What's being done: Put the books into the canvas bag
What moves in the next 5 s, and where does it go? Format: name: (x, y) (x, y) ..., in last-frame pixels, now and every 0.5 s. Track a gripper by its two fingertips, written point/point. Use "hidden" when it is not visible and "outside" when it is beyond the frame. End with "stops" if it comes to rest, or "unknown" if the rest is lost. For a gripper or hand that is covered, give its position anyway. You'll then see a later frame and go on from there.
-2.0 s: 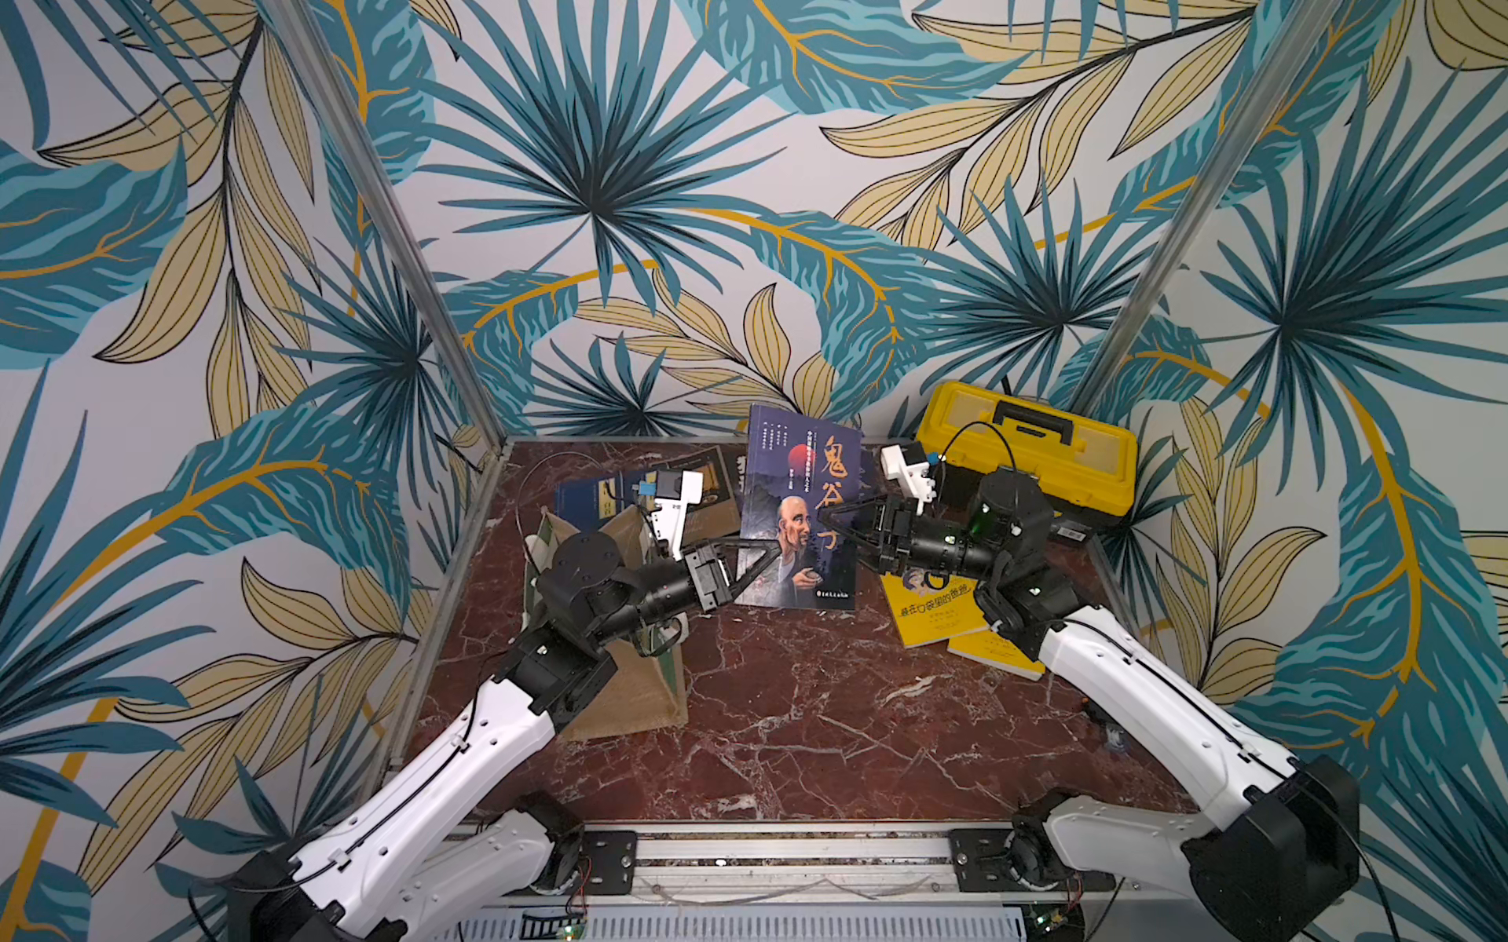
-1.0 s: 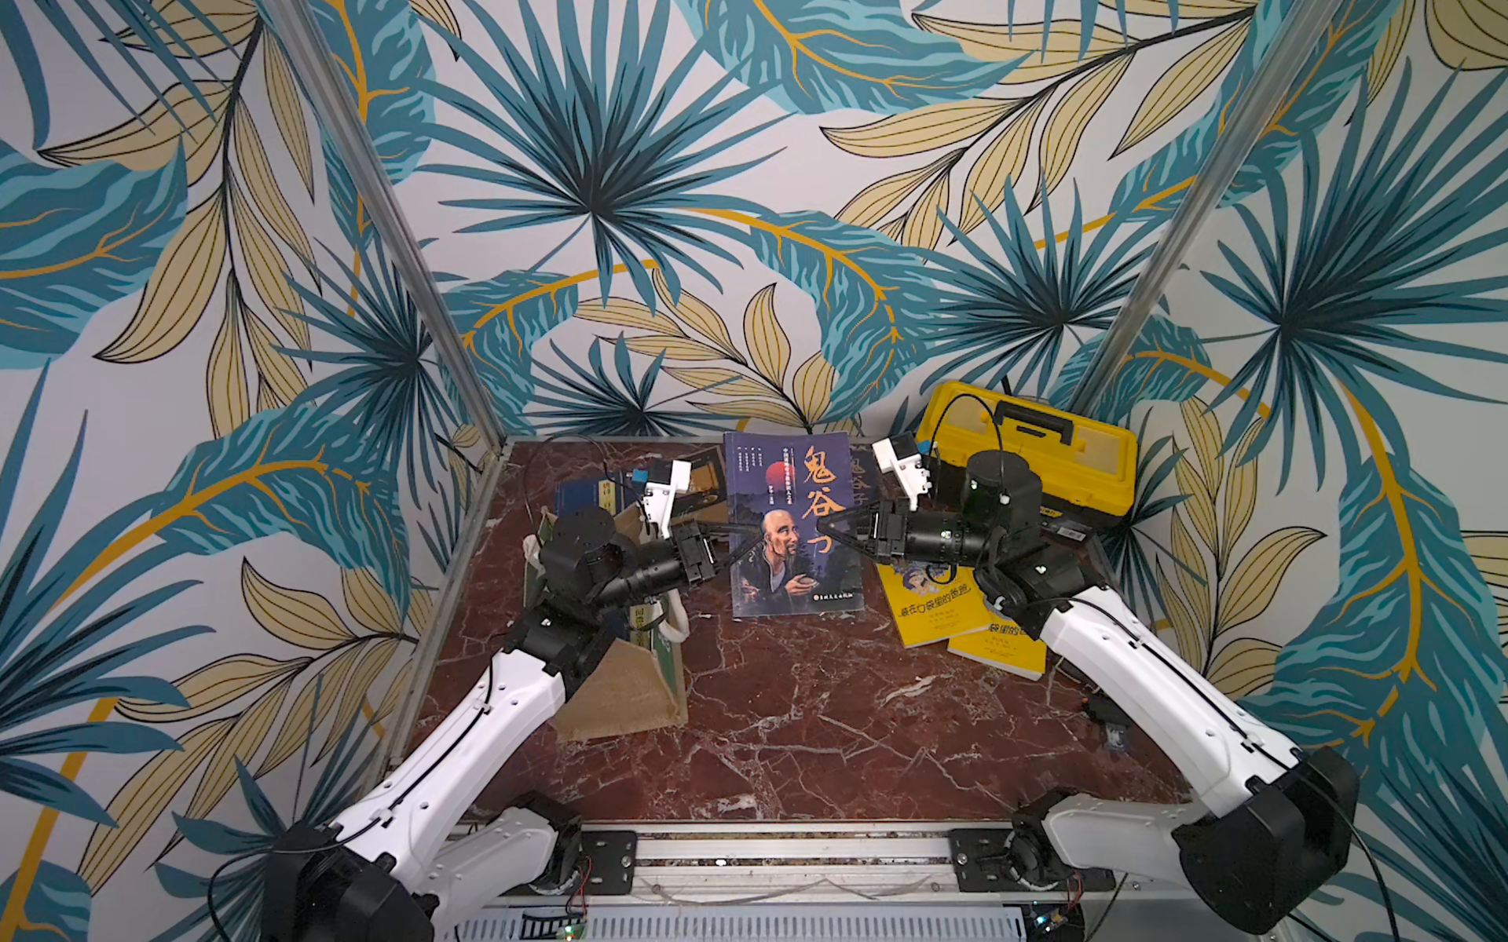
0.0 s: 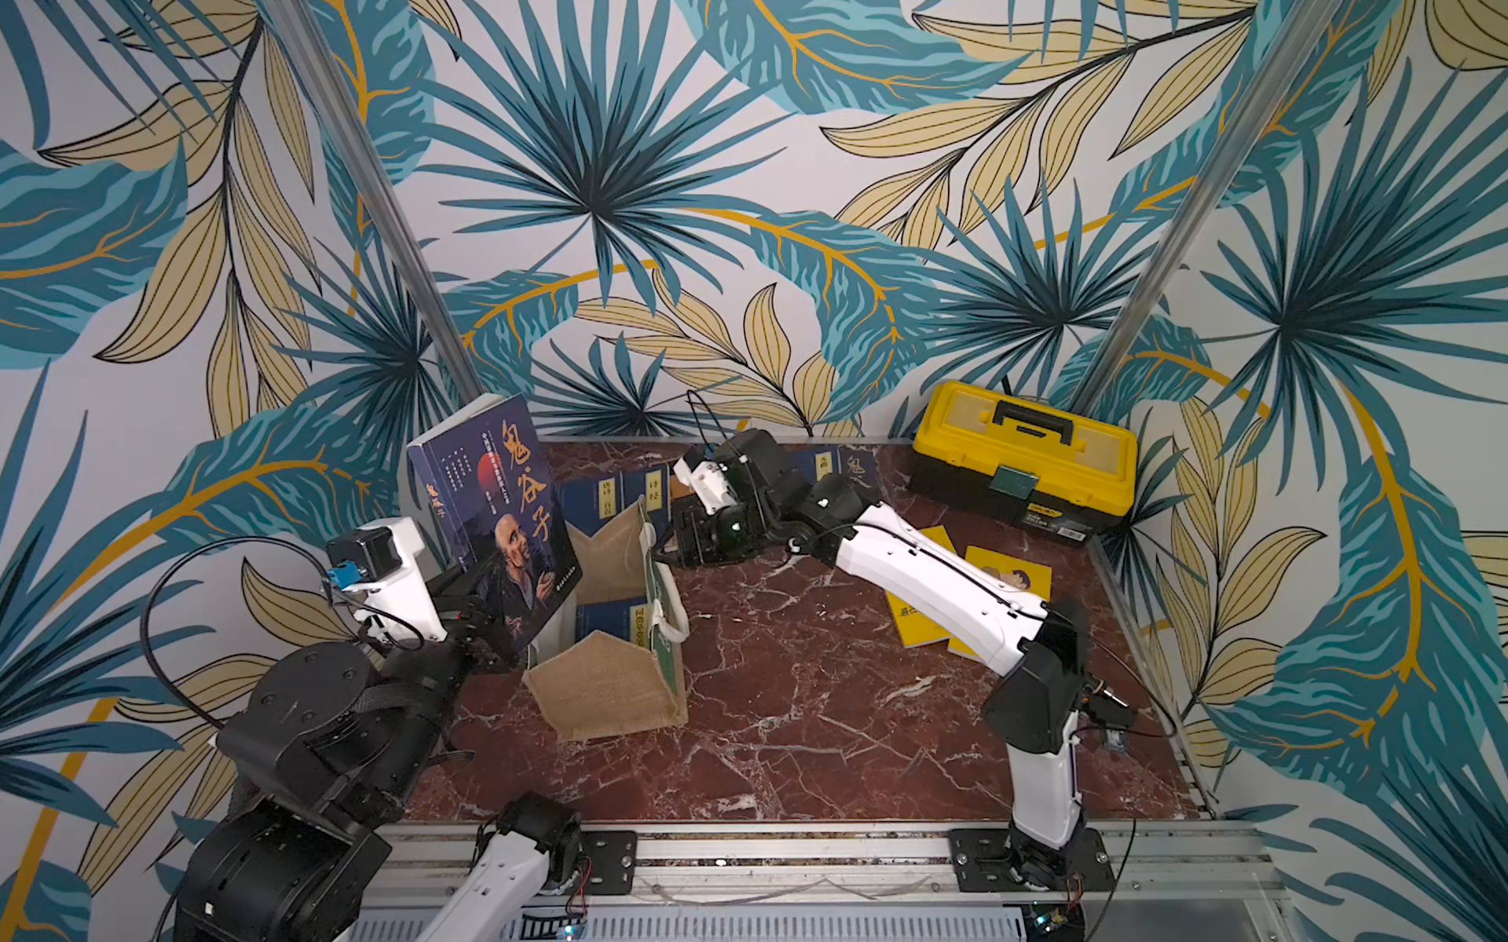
purple book with old man portrait: (497, 523) (582, 520) (606, 560) (602, 583) (607, 600) (612, 610) (613, 622) stops
robot's left gripper: (496, 551)/(506, 551) (567, 541)/(576, 541) (592, 574)/(601, 574) (599, 598)/(607, 597) (622, 598)/(629, 597) (612, 627)/(619, 623) (592, 594)/(612, 586) (612, 593)/(623, 589) (690, 544)/(706, 544) (802, 556)/(829, 557) (833, 602)/(858, 599)
robot's right gripper: (653, 553)/(683, 551) (648, 580)/(667, 575) (665, 582)/(666, 582) (673, 581)/(674, 581) (673, 581)/(673, 581) (674, 581)/(675, 581) (674, 581)/(675, 581) (674, 580)/(689, 577) (792, 524)/(830, 522) (930, 555)/(976, 568) (931, 578)/(972, 590)

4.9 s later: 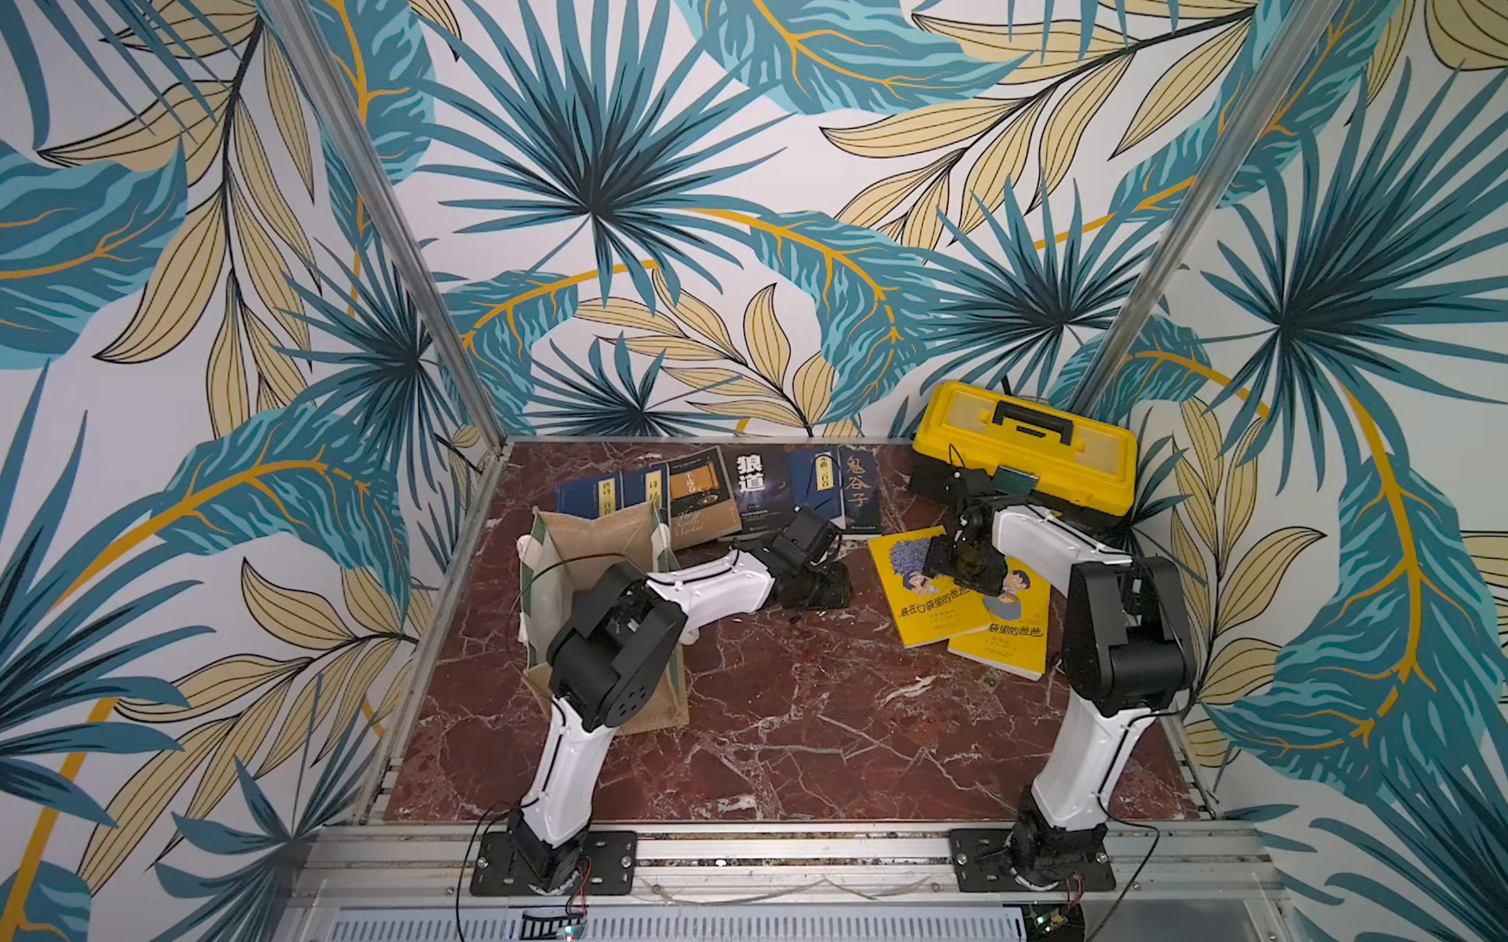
yellow book with purple-haired woman: (928, 586) (899, 605) (870, 623) (846, 632) (841, 633) (847, 633) (855, 630) (855, 612) (809, 573) (804, 535) (804, 522)
robot's left gripper: (828, 597)/(854, 595) (854, 599)/(877, 591) (837, 626)/(857, 616) (798, 661)/(820, 651) (783, 638)/(808, 629) (806, 646)/(824, 639) (827, 643)/(841, 637) (831, 642)/(837, 640) (780, 590)/(786, 589) (771, 552)/(775, 551) (775, 544)/(778, 543)
robot's right gripper: (933, 575)/(976, 588) (924, 588)/(956, 598) (895, 629)/(919, 636) (861, 653)/(885, 658) (861, 646)/(882, 651) (866, 642)/(887, 648) (867, 645)/(887, 651) (867, 637)/(896, 646) (849, 558)/(874, 566) (825, 528)/(841, 539) (822, 524)/(834, 538)

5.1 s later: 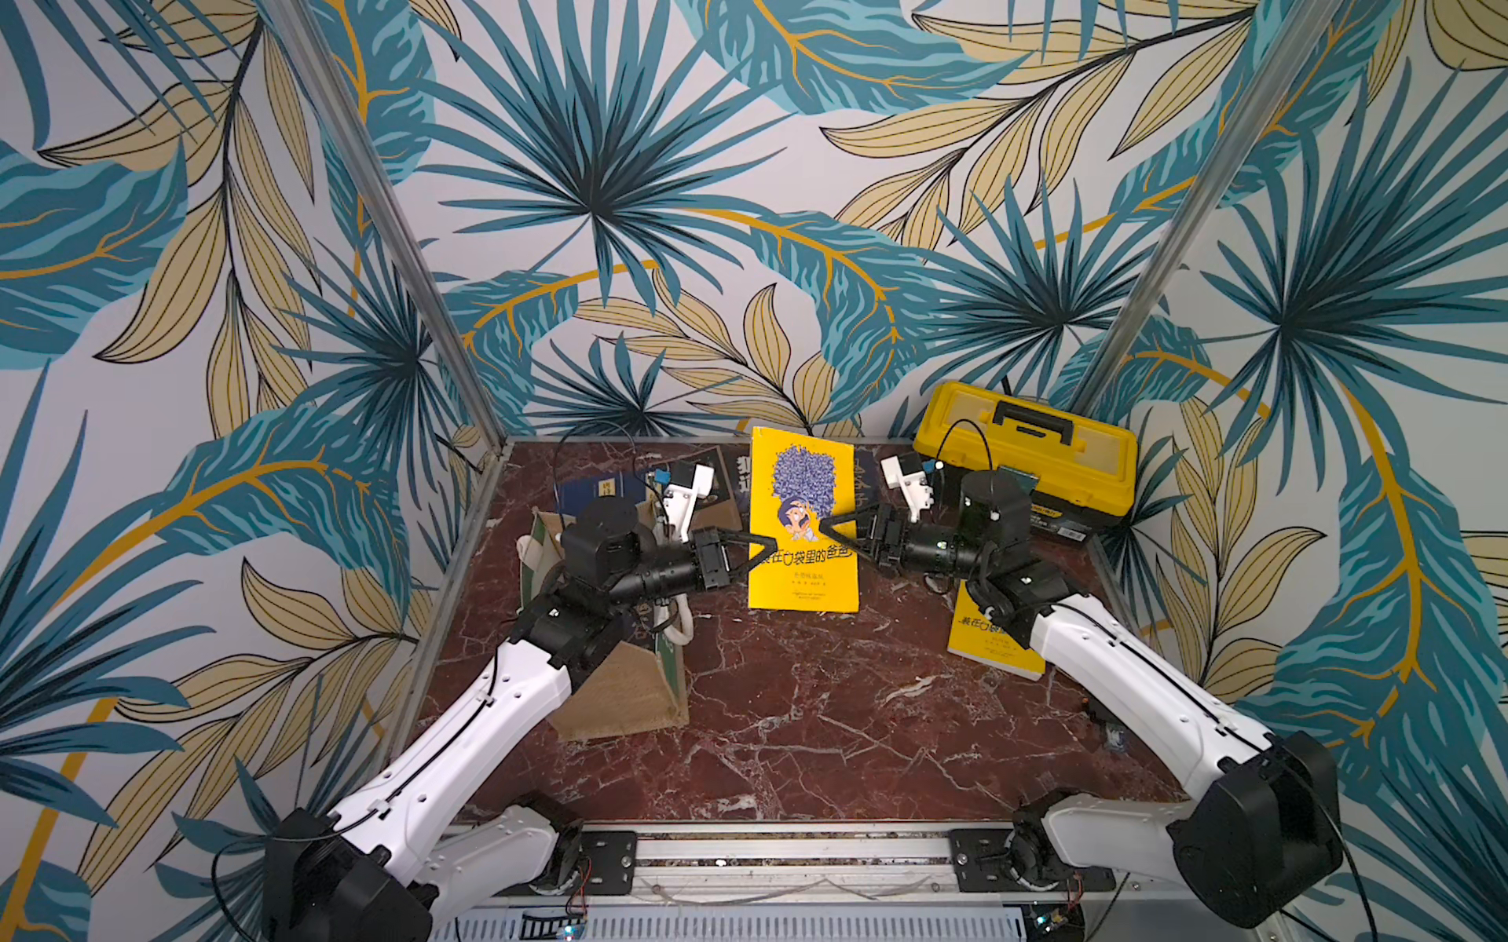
yellow book with purple-haired woman: (803, 520) (792, 510) (781, 508) (772, 512) (755, 525) (629, 532) (504, 560) (570, 554) (620, 568) (636, 584) (641, 591)
robot's left gripper: (770, 544)/(773, 543) (757, 532)/(759, 531) (746, 532)/(748, 531) (745, 535)/(748, 532) (741, 543)/(743, 541) (621, 558)/(628, 558) (507, 594)/(516, 593) (571, 556)/(579, 556) (611, 586)/(619, 586) (634, 605)/(642, 605) (641, 607)/(647, 605)
robot's right gripper: (821, 525)/(833, 539) (816, 517)/(823, 533) (822, 517)/(823, 523) (823, 519)/(823, 522) (809, 531)/(814, 539) (746, 524)/(766, 533) (638, 551)/(664, 555) (662, 571)/(662, 571) (673, 565)/(674, 565) stops

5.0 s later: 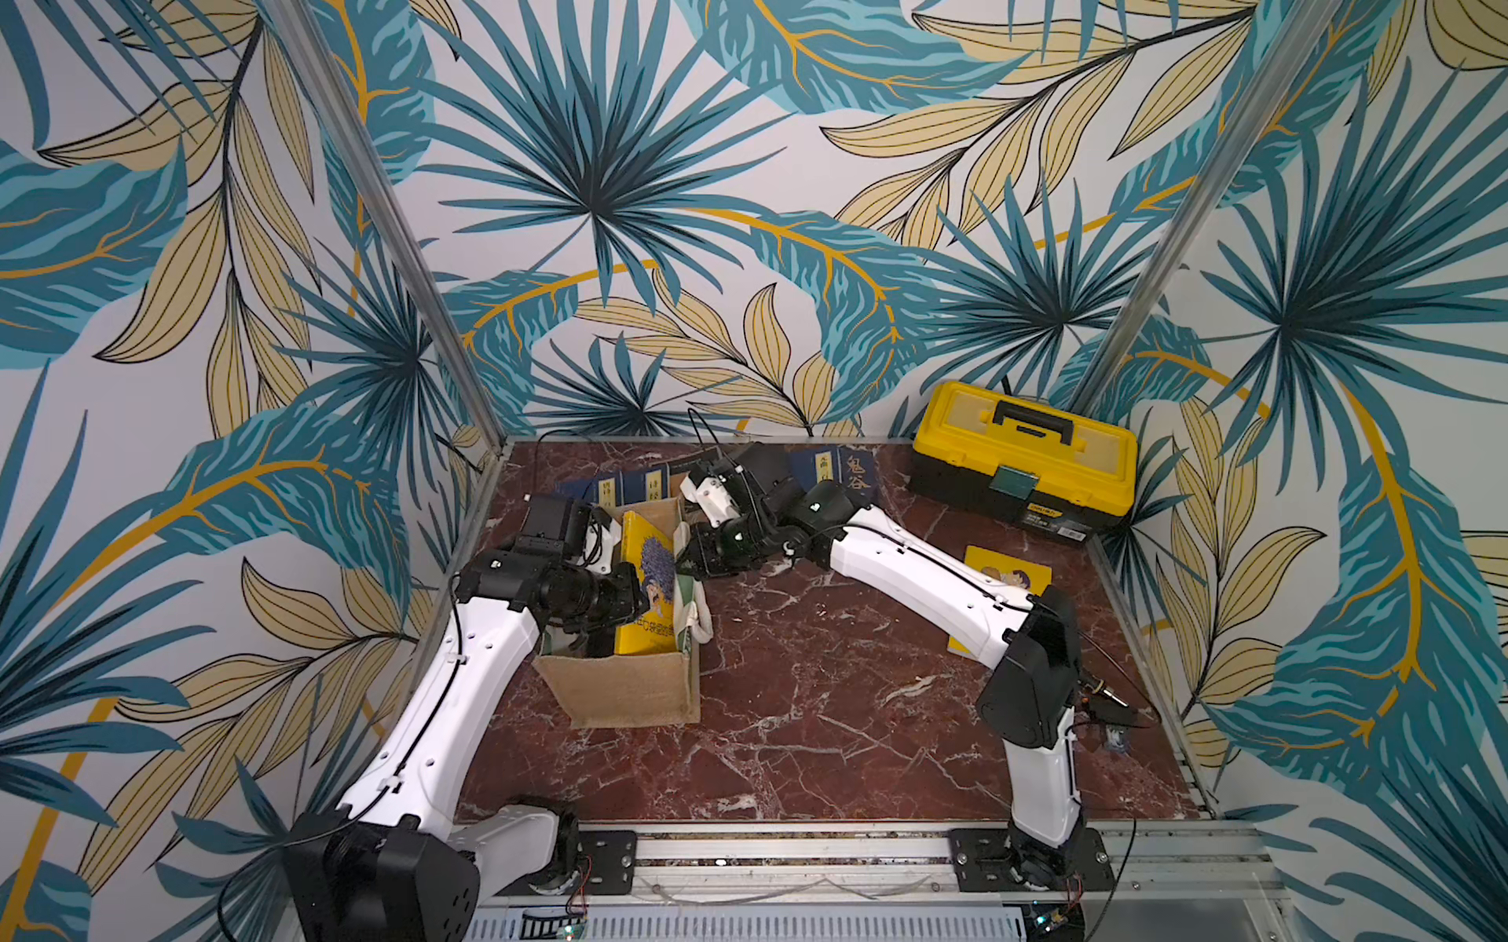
yellow book with purple-haired woman: (641, 591) (632, 608) (629, 624) stops
yellow book with cartoon man: (1001, 612) (1001, 612) (1001, 612) (1001, 612) (1001, 612) (1001, 612) (994, 610) (985, 608) (913, 603) (862, 598) (862, 600)
robot's left gripper: (641, 607)/(647, 605) (623, 625)/(643, 618) (616, 576)/(629, 573) (626, 628)/(644, 620) (651, 553)/(671, 549) (803, 555)/(831, 559) (892, 605)/(919, 609) (905, 612)/(932, 613) (846, 626)/(874, 625) (784, 633)/(814, 631) (792, 587)/(816, 585)
robot's right gripper: (677, 568)/(678, 568) (676, 569)/(677, 569) (677, 569)/(677, 569) (670, 568)/(688, 565) (823, 518)/(861, 521) (997, 563)/(1041, 586) (1025, 579)/(1064, 606) (1000, 582)/(1027, 607) (927, 598)/(951, 615) (869, 617)/(897, 631) (884, 614)/(913, 636)

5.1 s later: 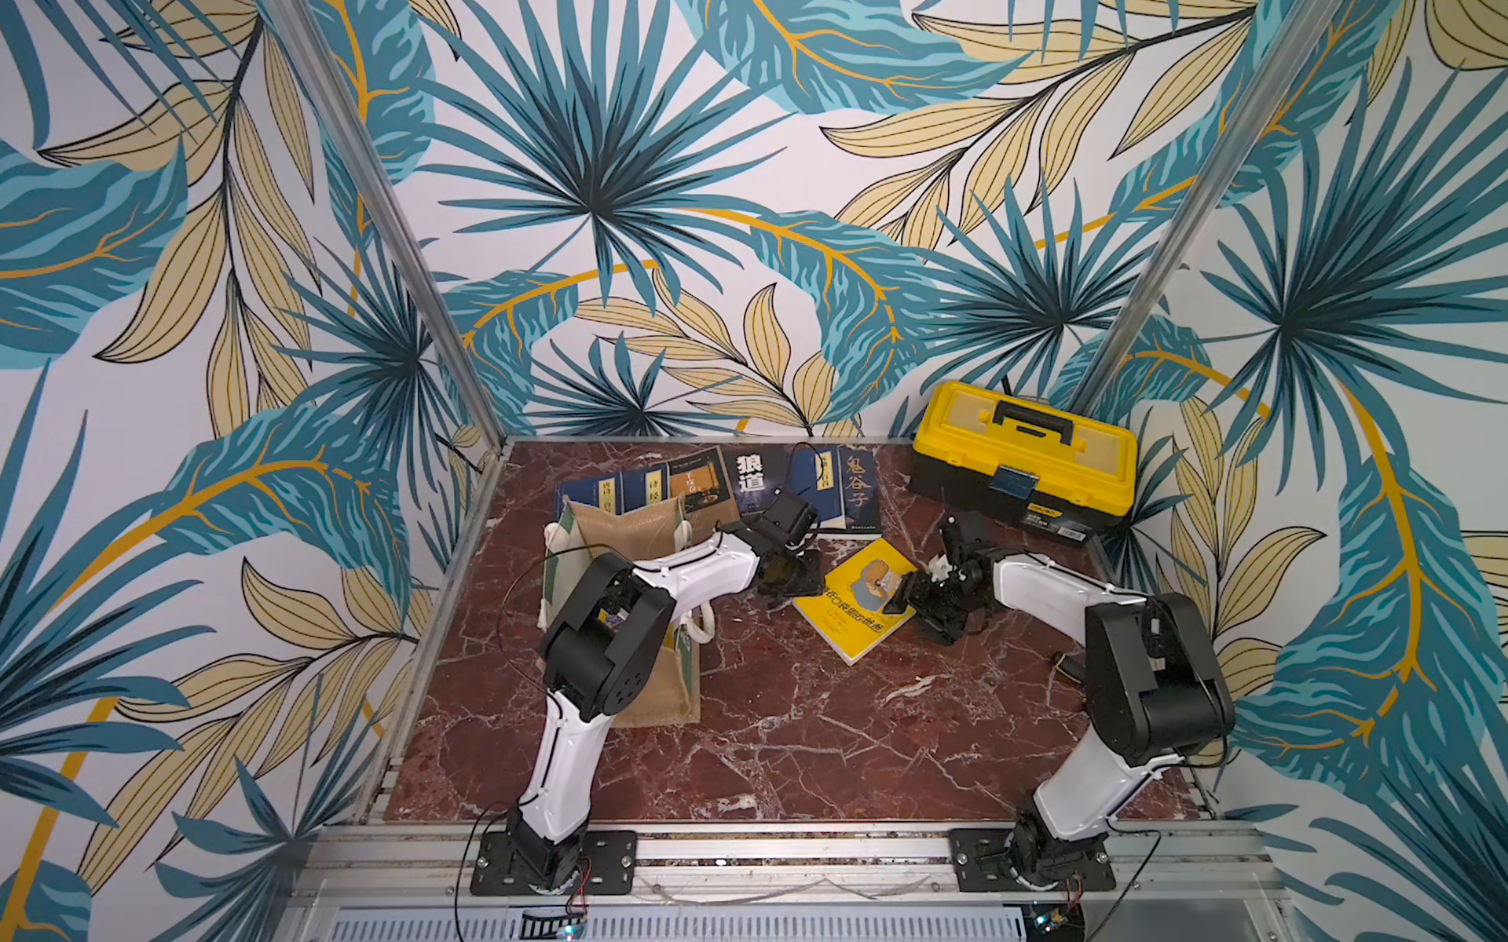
yellow book with purple-haired woman: (632, 624) (632, 624) (632, 624) (632, 624) (632, 624) (632, 624) (632, 624) (632, 624) (632, 624) (632, 624) (714, 631)
yellow book with cartoon man: (862, 601) (860, 614) (855, 633) (857, 633) (865, 631) (864, 619) (827, 587) (684, 577) (551, 585) (521, 568) (672, 518)
tan canvas bag: (622, 617) (622, 617) (622, 617) (622, 617) (622, 617) (622, 617) (622, 617) (622, 617) (622, 617) (622, 617) (716, 624)
robot's left gripper: (801, 586)/(824, 585) (820, 604)/(842, 601) (812, 657)/(834, 650) (814, 642)/(836, 631) (828, 641)/(841, 635) (851, 646)/(856, 643) (828, 602)/(835, 602) (664, 611)/(670, 611) (543, 641)/(550, 640) (535, 618)/(543, 617) (664, 557)/(673, 557)
robot's right gripper: (885, 612)/(914, 633) (893, 618)/(905, 626) (889, 636)/(895, 638) (890, 639)/(897, 641) (893, 639)/(900, 641) (889, 638)/(902, 643) (877, 583)/(898, 592) (769, 530)/(792, 535) (658, 555)/(688, 553) (685, 571)/(687, 571) (797, 583)/(798, 583)

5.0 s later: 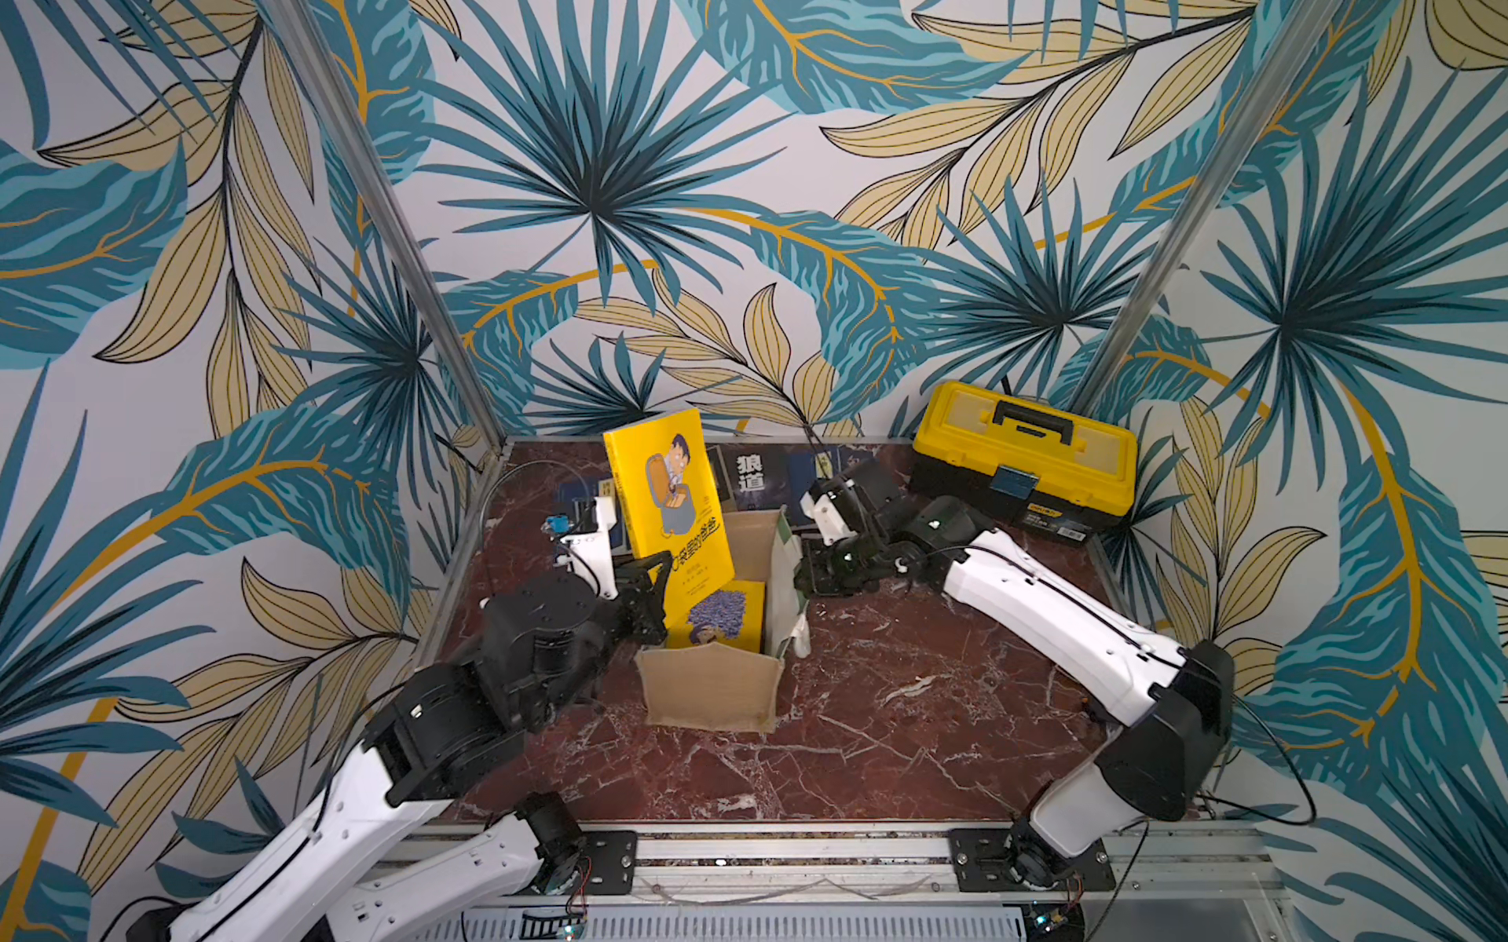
yellow book with purple-haired woman: (714, 631) (832, 629) (844, 626) (848, 626) (848, 624) hidden hidden hidden hidden hidden hidden
yellow book with cartoon man: (672, 518) (841, 516) (874, 544) (875, 572) (864, 593) (852, 602) (846, 610) (846, 610) (846, 610) hidden hidden
tan canvas bag: (716, 624) (841, 617) stops
blue book with yellow label: (589, 518) (589, 518) (589, 518) (589, 518) (589, 518) (589, 518) (589, 518) (589, 518) (589, 518) (613, 516) (636, 513)
robot's left gripper: (664, 557)/(673, 557) (820, 544)/(828, 545) (853, 571)/(860, 571) (858, 599)/(866, 600) (858, 617)/(867, 617) (810, 549)/(836, 551) (671, 512)/(711, 505) (582, 510)/(618, 491) (551, 490)/(583, 468) (556, 514)/(582, 490) (622, 514)/(643, 493)
robot's right gripper: (797, 583)/(798, 583) (913, 575)/(914, 575) (937, 572)/(938, 572) (931, 572)/(932, 572) (926, 572)/(926, 572) (930, 561)/(942, 564) (846, 515)/(869, 510) (706, 516)/(731, 510) (660, 514)/(688, 512) (680, 499)/(708, 503) (710, 504)/(738, 510)

